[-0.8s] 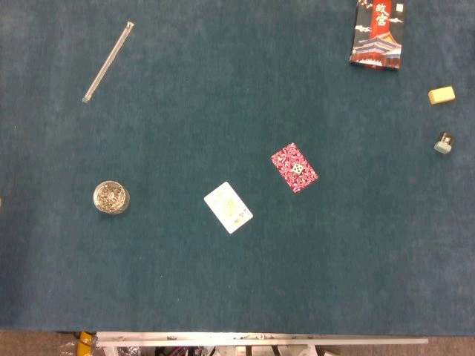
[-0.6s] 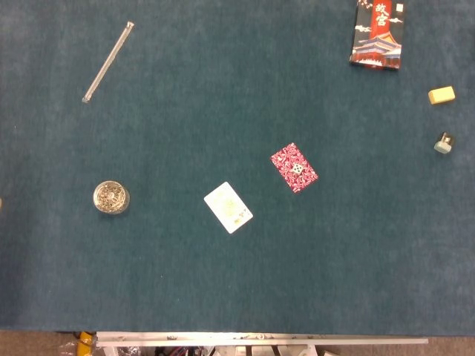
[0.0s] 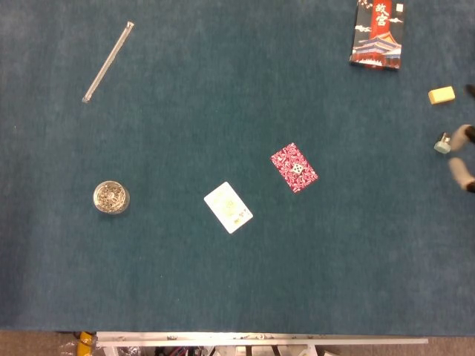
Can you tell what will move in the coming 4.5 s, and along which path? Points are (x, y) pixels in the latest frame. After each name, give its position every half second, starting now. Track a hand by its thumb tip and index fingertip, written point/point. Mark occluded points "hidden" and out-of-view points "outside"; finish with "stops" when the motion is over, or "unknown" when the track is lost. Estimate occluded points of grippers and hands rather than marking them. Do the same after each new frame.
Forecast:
white die: (298, 169) (298, 169) (298, 169) (298, 169) (297, 169) (296, 166) (311, 156) (310, 136) (260, 93) (234, 68)
five-fingered robot hand: (453, 161)/(453, 148) (377, 163)/(375, 145) (321, 168)/(314, 149) (304, 176)/(295, 159) (299, 176)/(292, 161) (298, 172)/(292, 161) (311, 164)/(307, 151) (309, 145)/(306, 131) (305, 122)/(296, 74) (345, 132)/(332, 72)

